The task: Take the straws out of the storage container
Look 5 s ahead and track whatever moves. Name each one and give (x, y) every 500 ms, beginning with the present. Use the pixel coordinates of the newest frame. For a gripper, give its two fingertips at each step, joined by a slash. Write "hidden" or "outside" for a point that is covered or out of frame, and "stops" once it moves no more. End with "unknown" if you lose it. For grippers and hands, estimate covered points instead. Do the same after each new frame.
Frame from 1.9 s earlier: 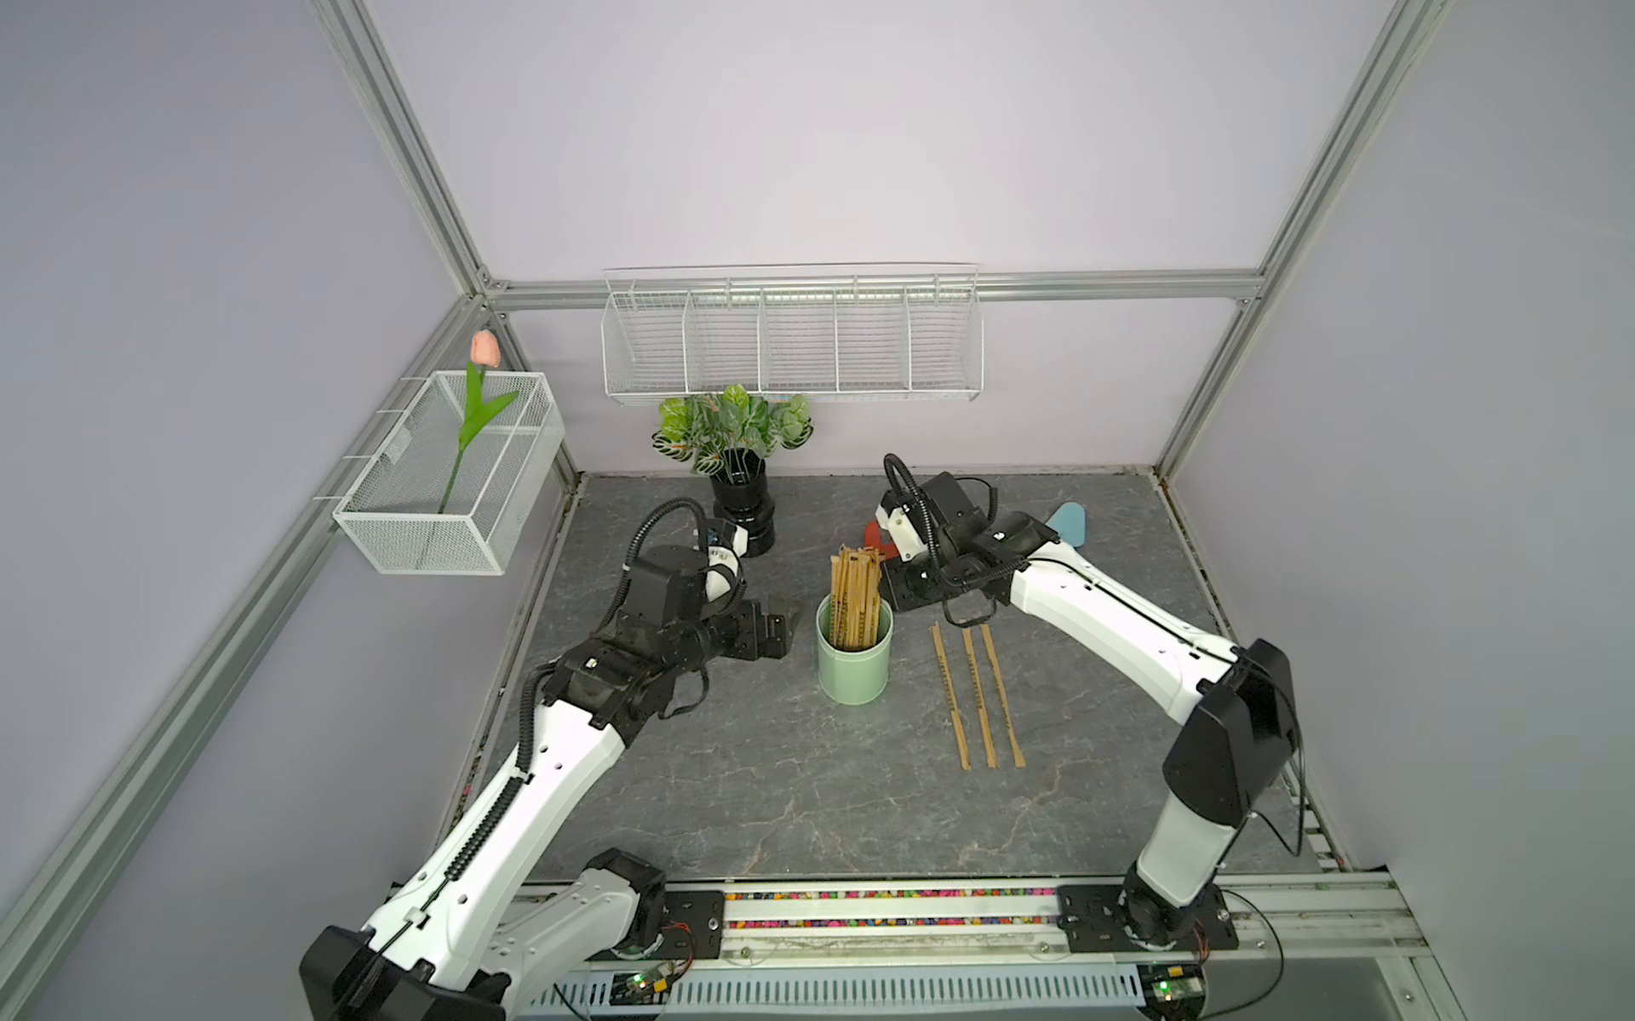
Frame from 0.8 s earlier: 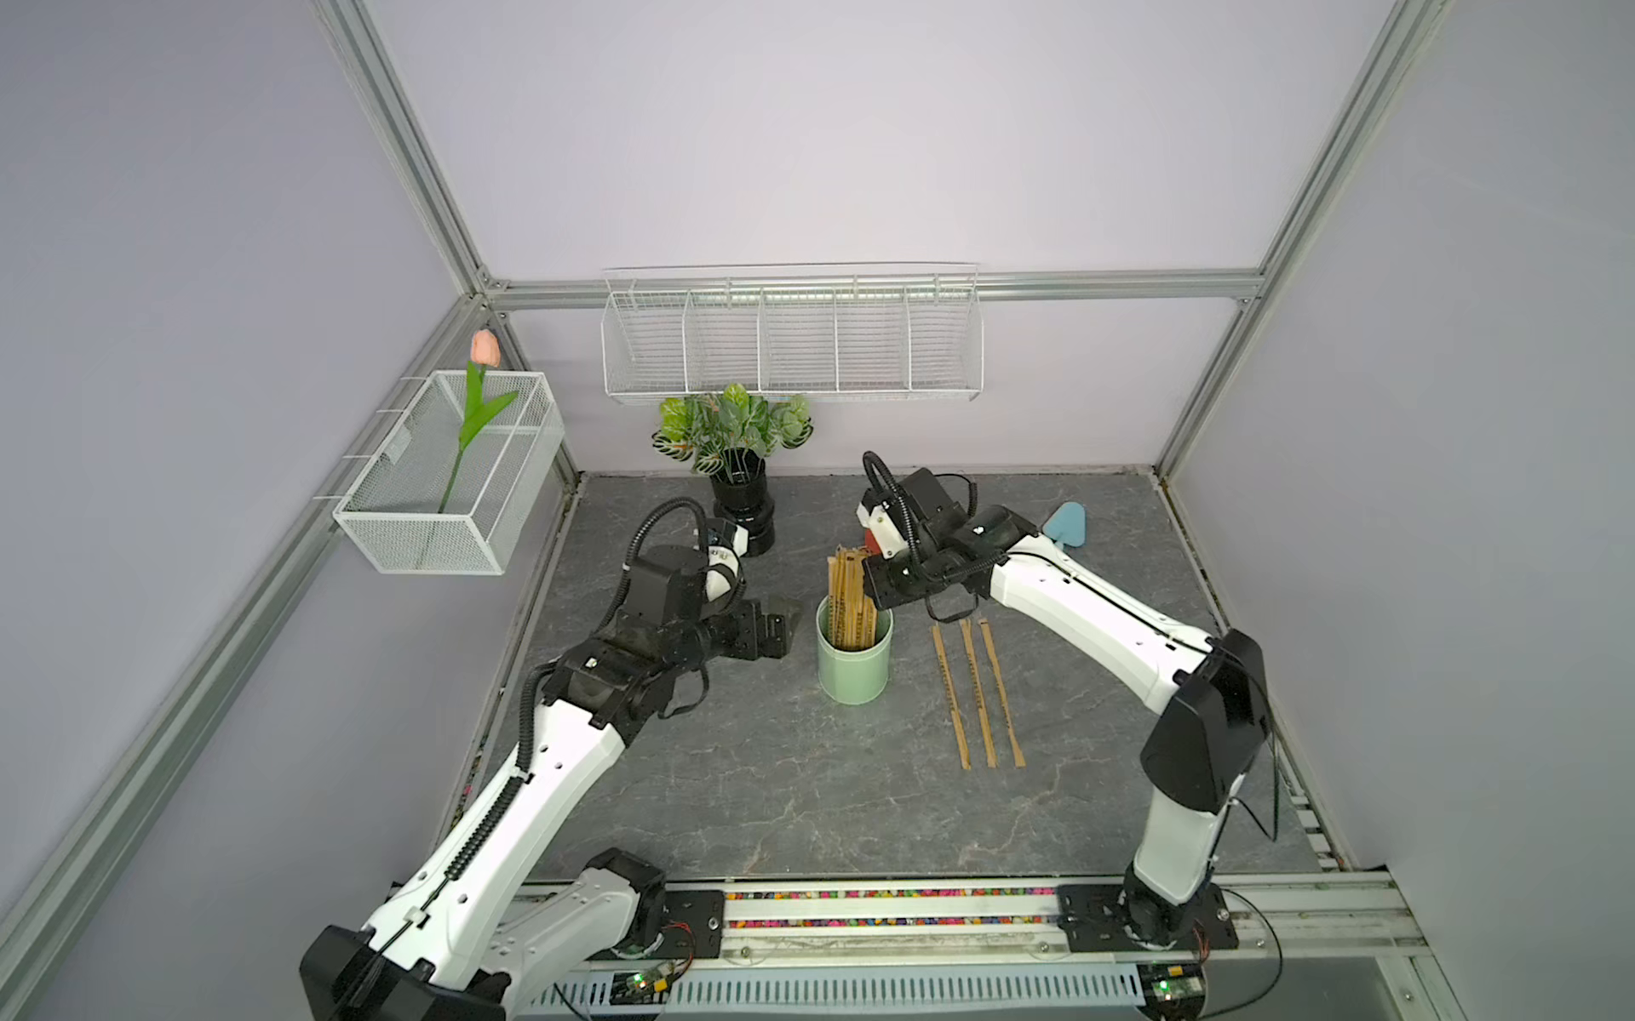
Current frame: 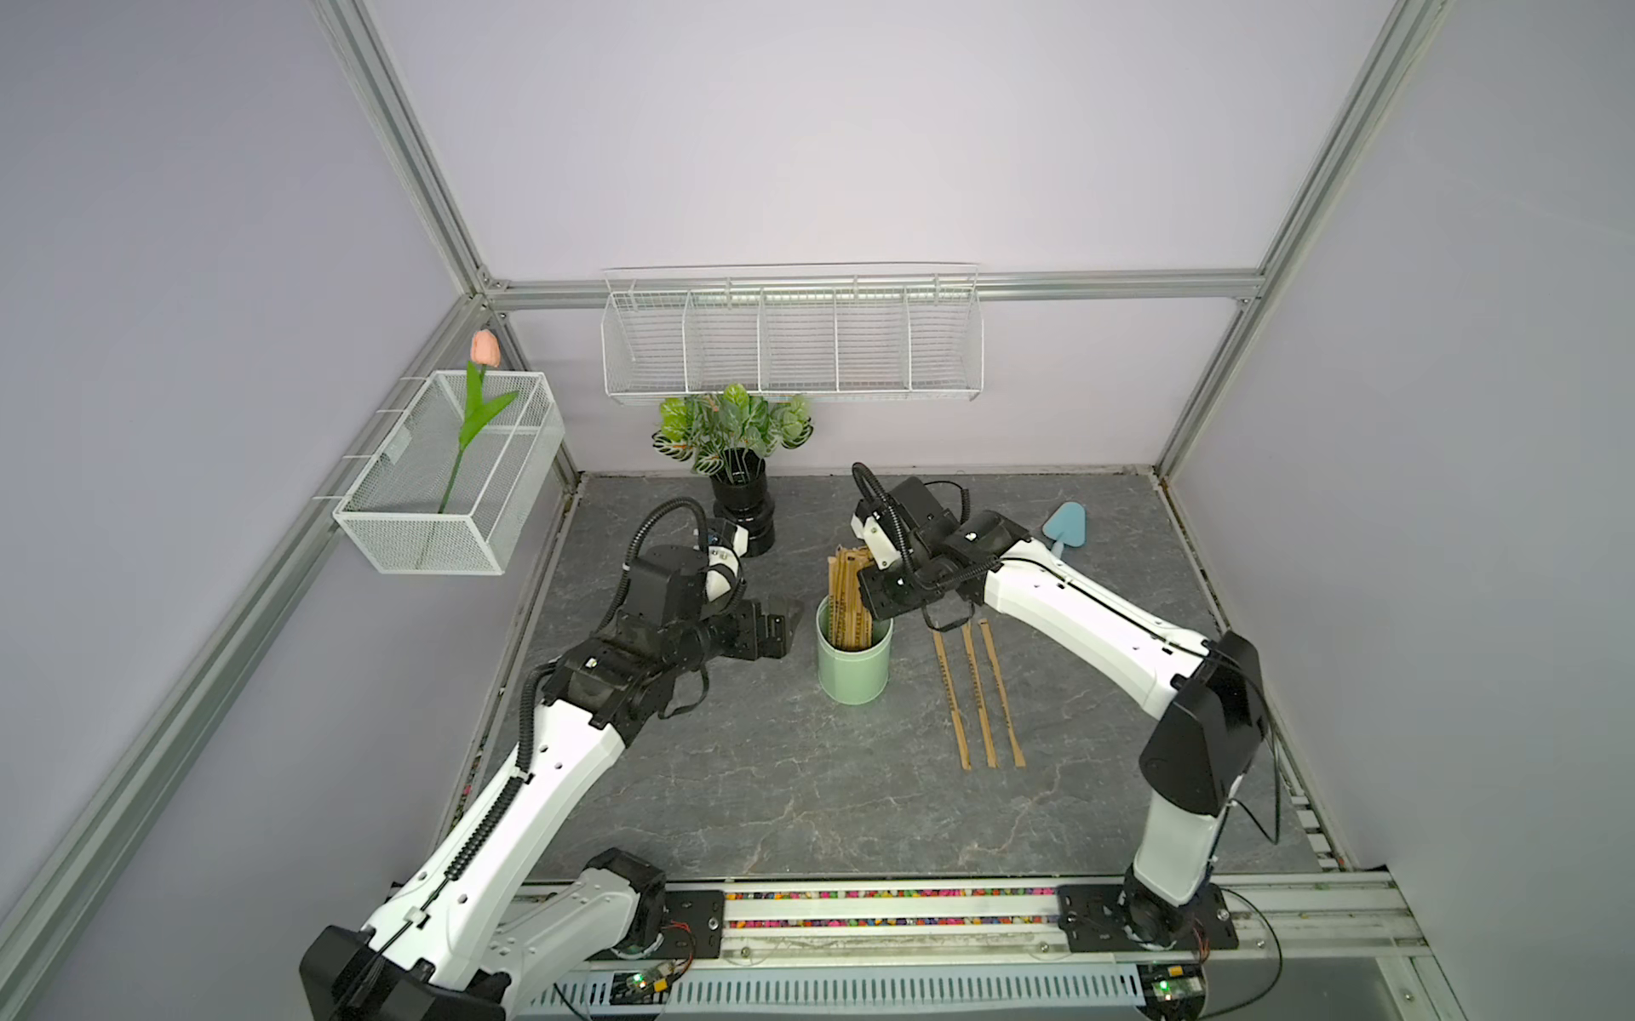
paper-wrapped brown straw: (863, 615) (863, 615) (862, 615) (861, 615) (865, 609) (868, 596) (873, 575) (889, 555) (924, 568) (993, 621) (1026, 666)
robot's right gripper: (862, 602)/(873, 598) (858, 598)/(871, 594) (860, 605)/(871, 601) (865, 604)/(870, 603) (871, 592)/(876, 591) (872, 576)/(876, 574) (874, 542)/(878, 540) (891, 530)/(894, 529) (927, 545)/(931, 544) (999, 579)/(1004, 577) (1026, 627)/(1031, 626)

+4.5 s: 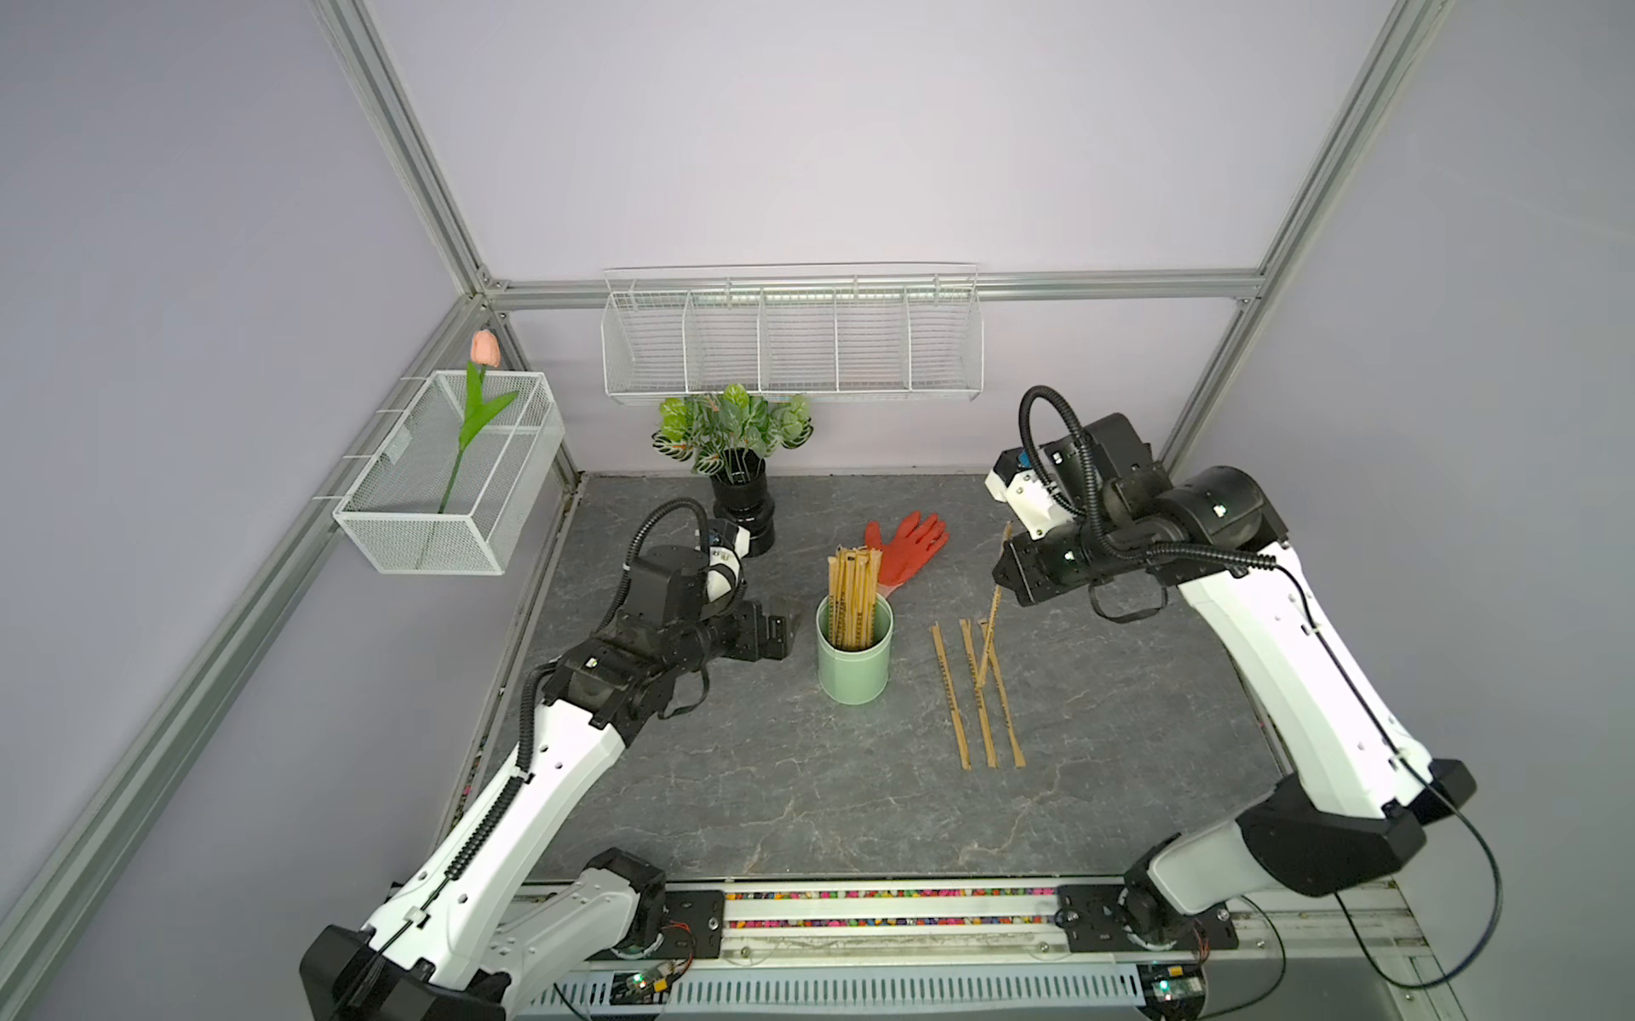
paper-wrapped brown straw: (991, 618) (1024, 663) (1037, 688) stops
robot's right gripper: (995, 576)/(1000, 574) (1026, 626)/(1030, 625) (1027, 639)/(1031, 638) (1019, 632)/(1024, 632) (1017, 646)/(1022, 645) (1016, 653)/(1020, 652) (1013, 654)/(1020, 653) (1009, 649)/(1019, 648) (992, 610)/(1009, 608) (913, 588)/(932, 581) (870, 602)/(881, 599)

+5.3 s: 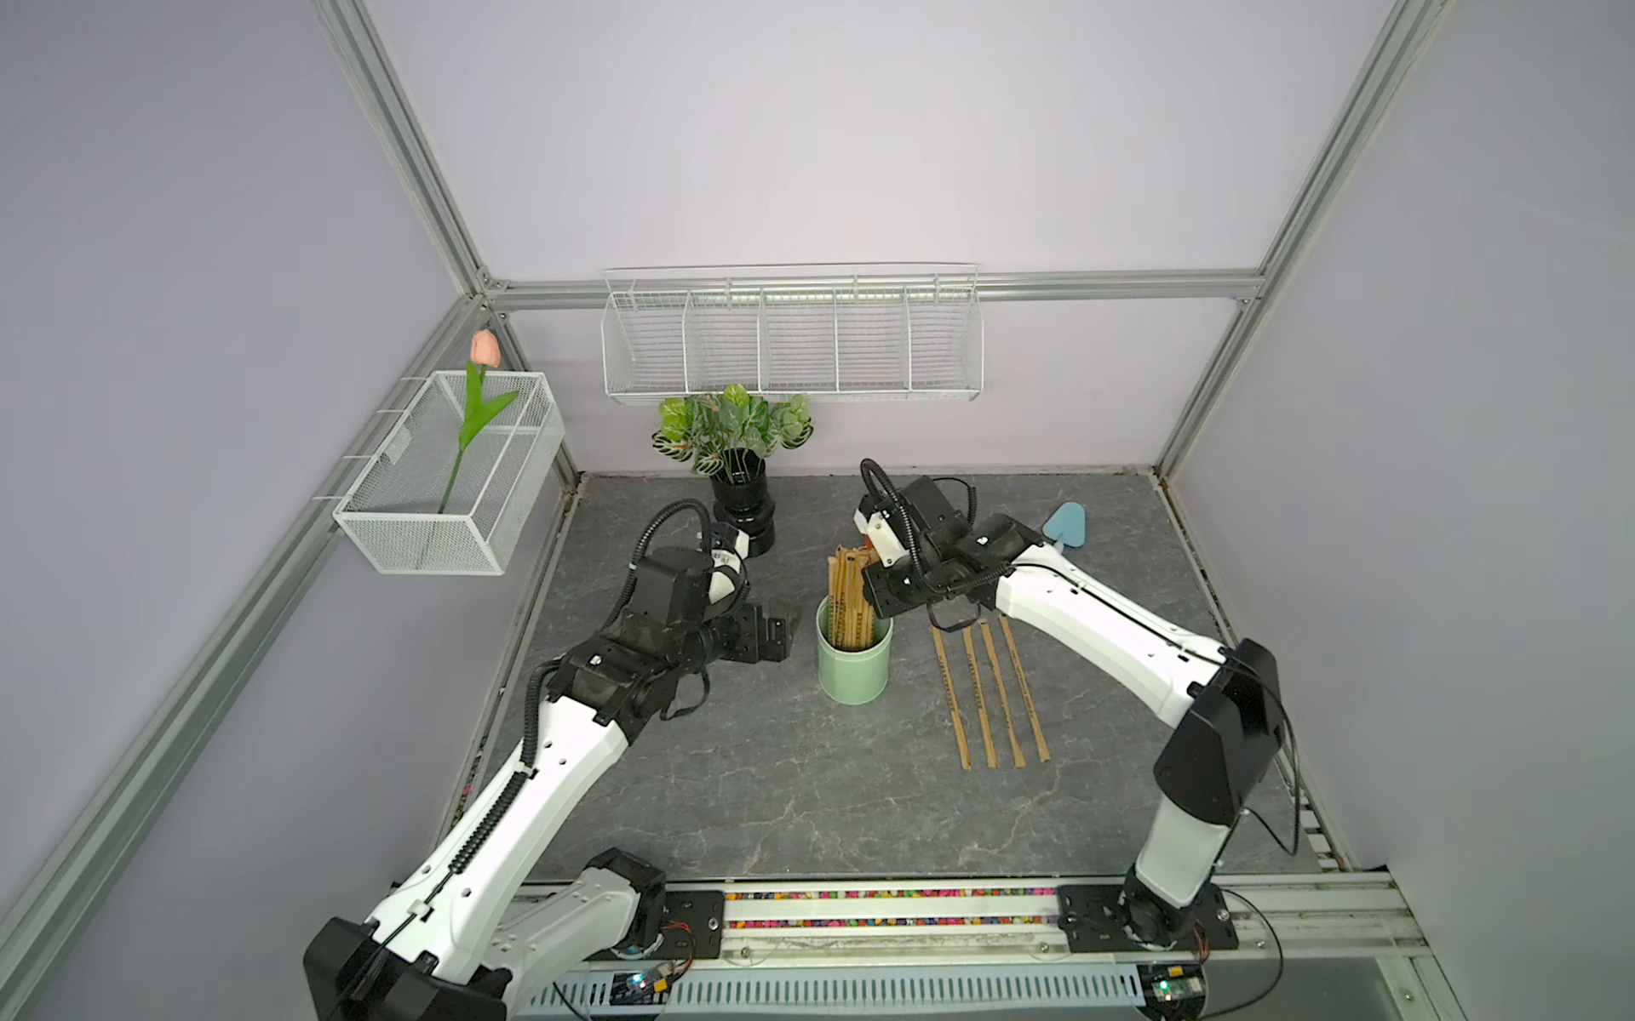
paper-wrapped brown straw: (861, 613) (861, 613) (861, 613) (861, 613) (861, 612) (864, 607) (868, 593) (888, 565) (930, 568) (989, 599) (1047, 630)
robot's right gripper: (865, 596)/(874, 592) (858, 595)/(868, 592) (857, 595)/(865, 592) (854, 599)/(862, 597) (857, 599)/(861, 598) (868, 587)/(870, 587) (870, 571)/(873, 570) (885, 537)/(887, 536) (945, 521)/(948, 520) (1007, 547)/(1010, 546) (1051, 589)/(1054, 588)

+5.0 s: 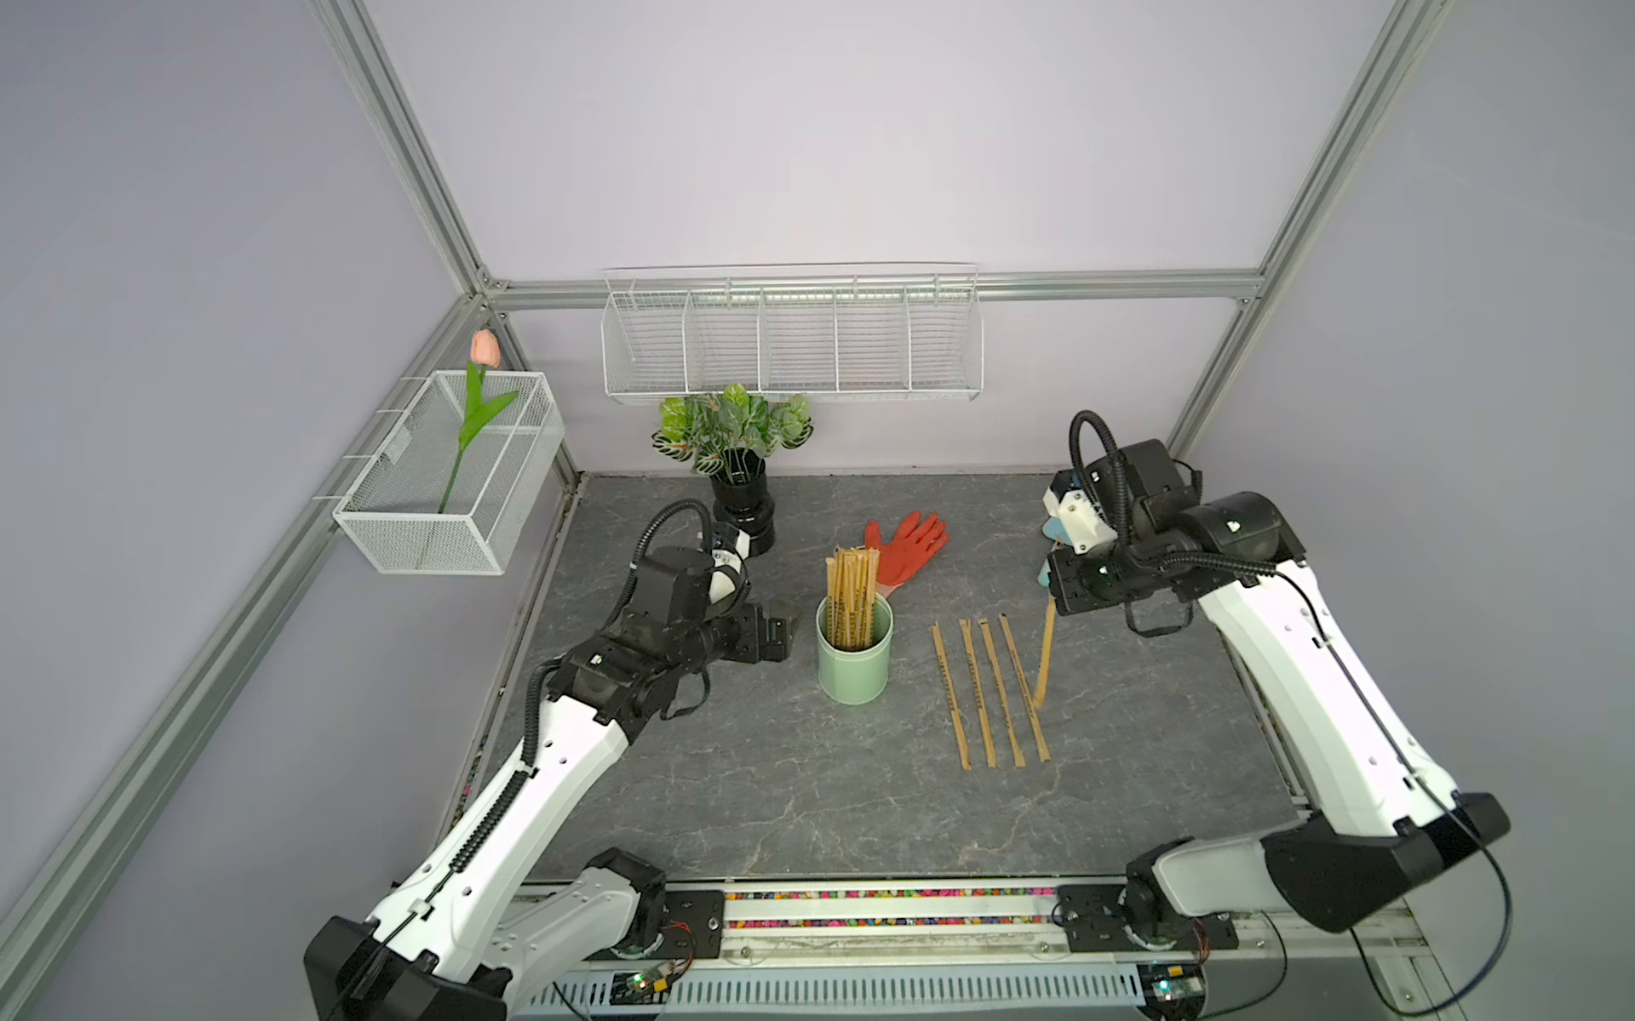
paper-wrapped brown straw: (1047, 630) (1059, 665) (1070, 699) (1064, 694) (1057, 689) stops
robot's right gripper: (1051, 589)/(1054, 588) (1066, 621)/(1069, 621) (1063, 645)/(1066, 645) (1051, 654)/(1053, 653) (1041, 641)/(1044, 641) (1036, 639)/(1039, 639) (1035, 644)/(1038, 643) (1033, 649)/(1037, 648) (1031, 650)/(1038, 648) (1023, 637)/(1035, 635) (946, 570)/(969, 564)

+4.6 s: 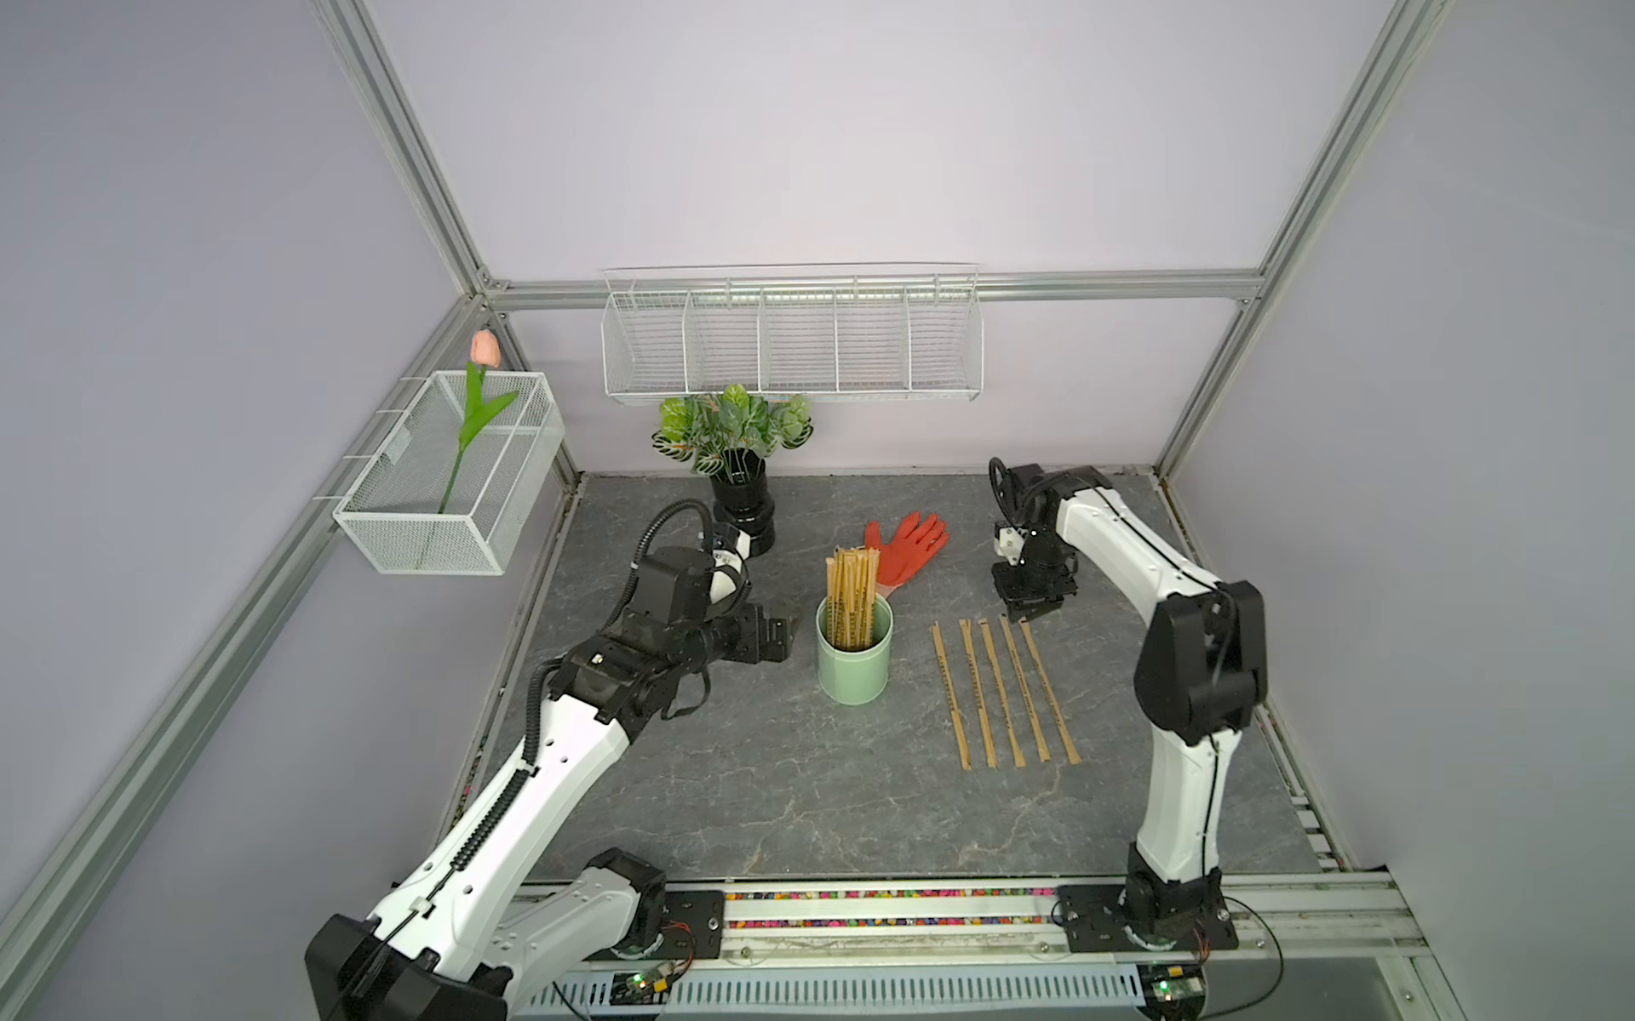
paper-wrapped brown straw: (869, 615) (869, 615) (869, 615) (869, 615) (867, 615) (866, 615) (866, 615) (869, 610) (874, 597) (878, 580) (926, 548)
robot's right gripper: (1013, 622)/(1028, 620) (928, 576)/(949, 569) (877, 600)/(892, 596) (864, 593)/(877, 589) (861, 592)/(873, 588) (864, 591)/(871, 589) (867, 593)/(871, 592) (872, 589)/(876, 588) (878, 579)/(881, 578) (881, 557)/(884, 556) (923, 516)/(927, 514)

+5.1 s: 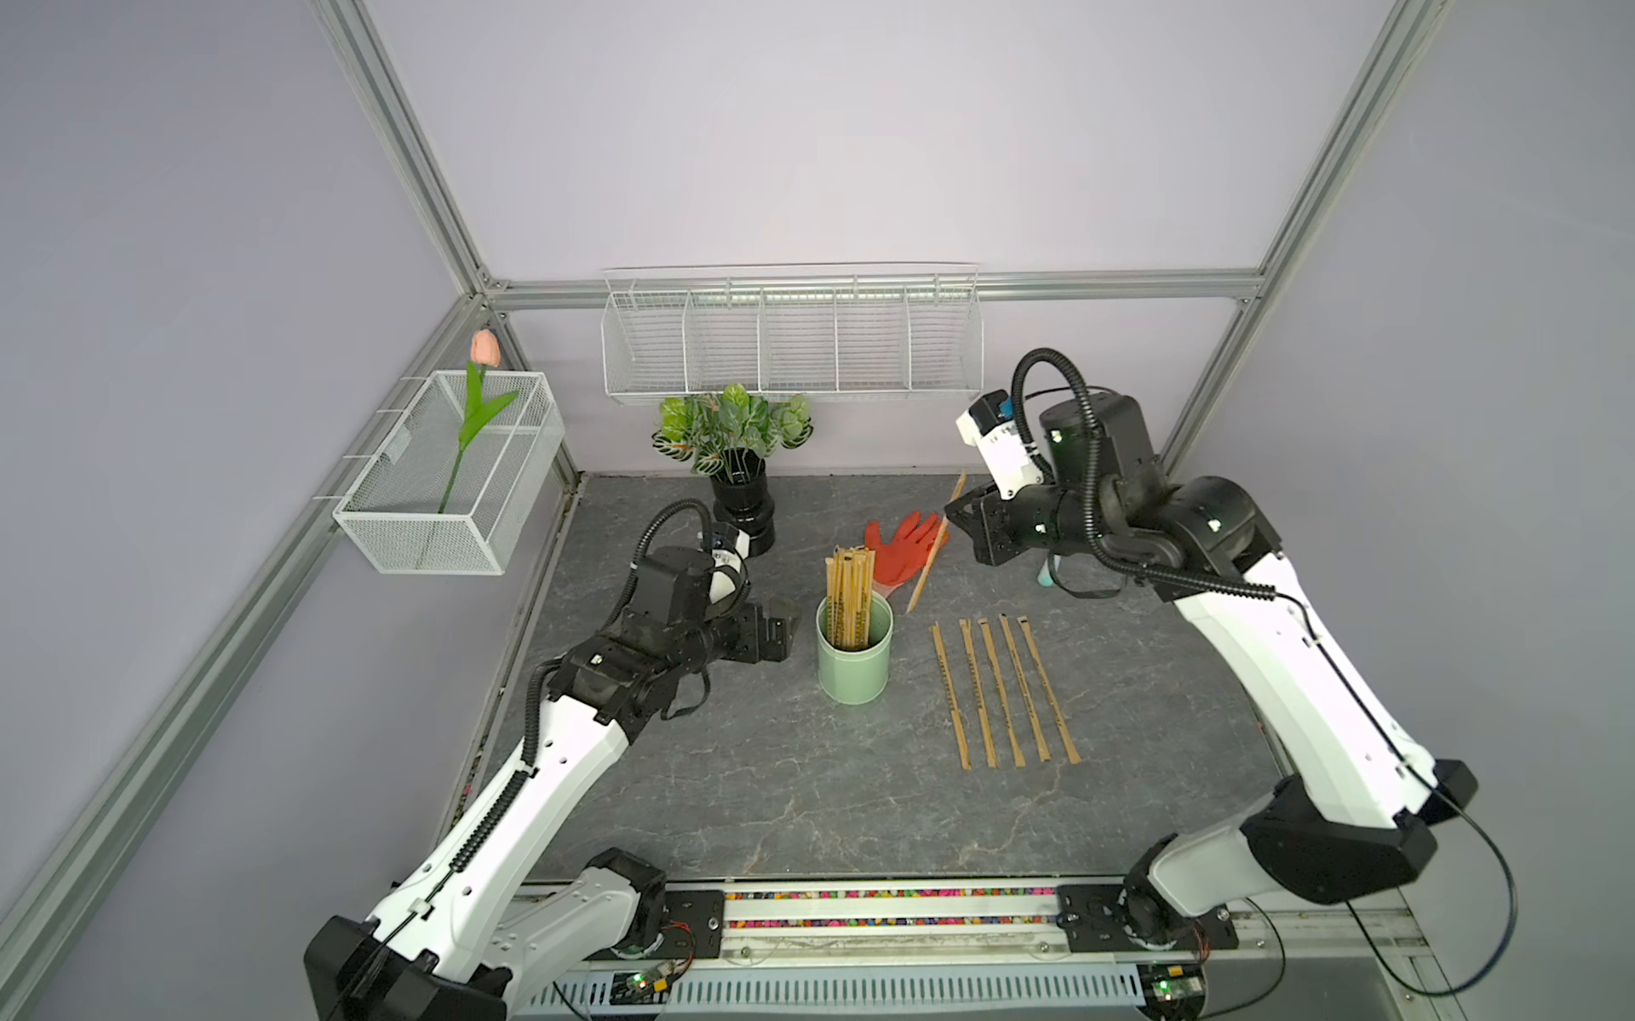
paper-wrapped brown straw: (938, 541) (1042, 582) (1091, 653) (1093, 692) (1085, 698) (1083, 692) stops
robot's right gripper: (944, 513)/(948, 511) (1047, 550)/(1052, 549) (1088, 600)/(1092, 599) (1082, 632)/(1087, 631) (1072, 649)/(1077, 648) (1068, 638)/(1073, 637) (1062, 641)/(1066, 640) (1059, 643)/(1065, 643) (1056, 647)/(1064, 646) (1054, 646)/(1064, 645) (1046, 589)/(1063, 587)

